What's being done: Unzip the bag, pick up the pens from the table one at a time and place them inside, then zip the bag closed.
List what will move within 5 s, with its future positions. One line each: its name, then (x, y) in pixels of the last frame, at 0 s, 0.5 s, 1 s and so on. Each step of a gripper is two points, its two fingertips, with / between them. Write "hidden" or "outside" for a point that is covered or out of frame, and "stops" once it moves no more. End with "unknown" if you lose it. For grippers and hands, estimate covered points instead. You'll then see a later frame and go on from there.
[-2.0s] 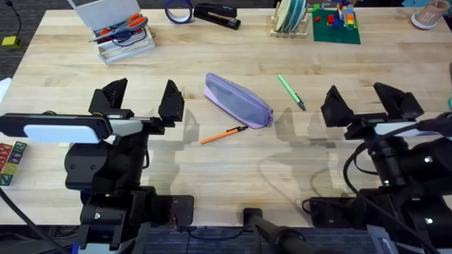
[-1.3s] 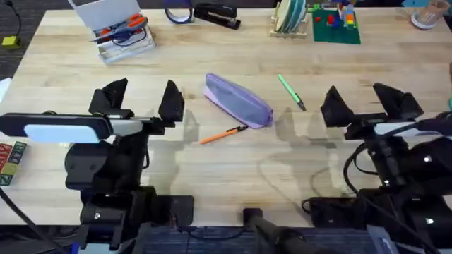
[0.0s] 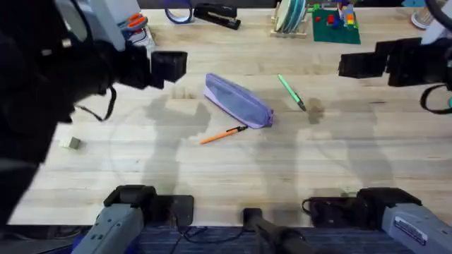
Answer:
robot's left gripper: (132, 42)/(175, 53) (135, 34)/(176, 49) (158, 31)/(189, 67) (189, 37)/(202, 84) (189, 44)/(201, 89) (194, 37)/(202, 76) (196, 41)/(203, 76) (206, 57)/(211, 88) (212, 61)/(217, 91) (216, 74)/(216, 78) (217, 77)/(217, 77)
robot's right gripper: (344, 64)/(387, 61) (341, 65)/(383, 62) (341, 65)/(383, 62) (341, 65)/(383, 62) (341, 65)/(383, 62) (341, 65)/(382, 62) (341, 65)/(382, 62) (341, 65)/(382, 62) (341, 65)/(382, 62) (341, 65)/(382, 62) (338, 64)/(378, 62)

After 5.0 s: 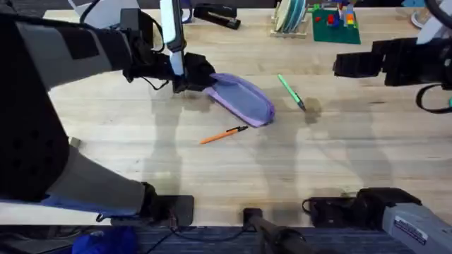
robot's right gripper: (338, 64)/(378, 62) (322, 89)/(354, 96) (307, 94)/(336, 99) (303, 100)/(331, 98) (293, 103)/(319, 90) (281, 107)/(305, 95) (270, 117)/(292, 103) (267, 114)/(289, 100) (260, 121)/(279, 106) (260, 118)/(277, 105) (266, 114)/(271, 110)

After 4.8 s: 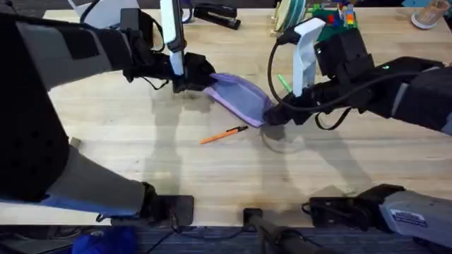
robot's right gripper: (265, 115)/(273, 109) (267, 113)/(267, 113) (268, 111)/(268, 111) (275, 97)/(275, 97) (276, 95)/(276, 95) (272, 88)/(272, 88) (254, 78)/(254, 78) (236, 79)/(236, 79) (220, 71)/(221, 71) (212, 68)/(212, 68) (204, 74)/(224, 59)

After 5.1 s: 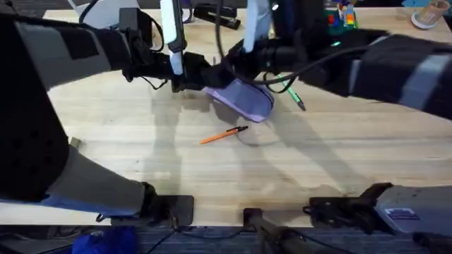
robot's left gripper: (215, 76)/(215, 76) (215, 76)/(215, 76) (215, 74)/(216, 79) (213, 61)/(218, 91) (212, 57)/(217, 88) (205, 63)/(211, 98) (196, 69)/(204, 111) (183, 73)/(203, 106) stops
robot's right gripper: (204, 70)/(228, 51) (221, 42)/(249, 25) (224, 50)/(251, 33) (224, 52)/(251, 36) (224, 52)/(251, 36) (224, 52)/(251, 36) (224, 52)/(251, 36) (224, 52)/(252, 36) (249, 55)/(276, 44) (282, 59)/(313, 47) (283, 63)/(314, 51)

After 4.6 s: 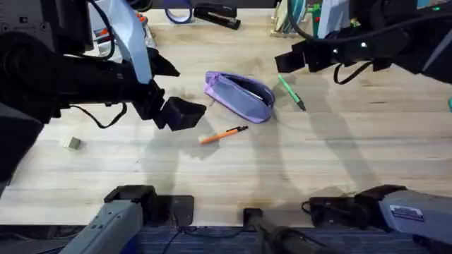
green pen: (292, 92) (292, 92) (292, 92) (292, 92) (291, 92) (290, 92) (293, 80) (301, 54) (277, 70) (263, 83) (256, 89)
robot's right gripper: (283, 61)/(314, 49) (281, 67)/(311, 55) (276, 85)/(302, 75) (273, 89)/(298, 80) (284, 86)/(289, 84) (287, 84)/(287, 84) (290, 68)/(290, 68) (293, 37)/(293, 37) (269, 65)/(269, 65) (253, 77)/(254, 77) (247, 82)/(247, 82)

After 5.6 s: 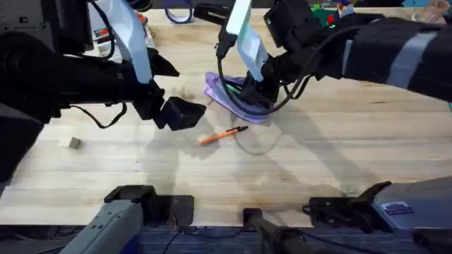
robot's left gripper: (179, 75)/(203, 103) (179, 75)/(203, 103) (179, 75)/(203, 103) (179, 75)/(203, 103) (179, 75)/(203, 103) (179, 75)/(203, 104) (203, 94)/(219, 133) (206, 106)/(218, 145) (210, 111)/(221, 144) (222, 113)/(229, 146) (223, 124)/(229, 155)
robot's right gripper: (239, 94)/(239, 94) (237, 97)/(239, 91) (234, 109)/(243, 81) (235, 99)/(246, 67) (247, 74)/(271, 41) (267, 57)/(298, 33) (278, 50)/(311, 30) stops

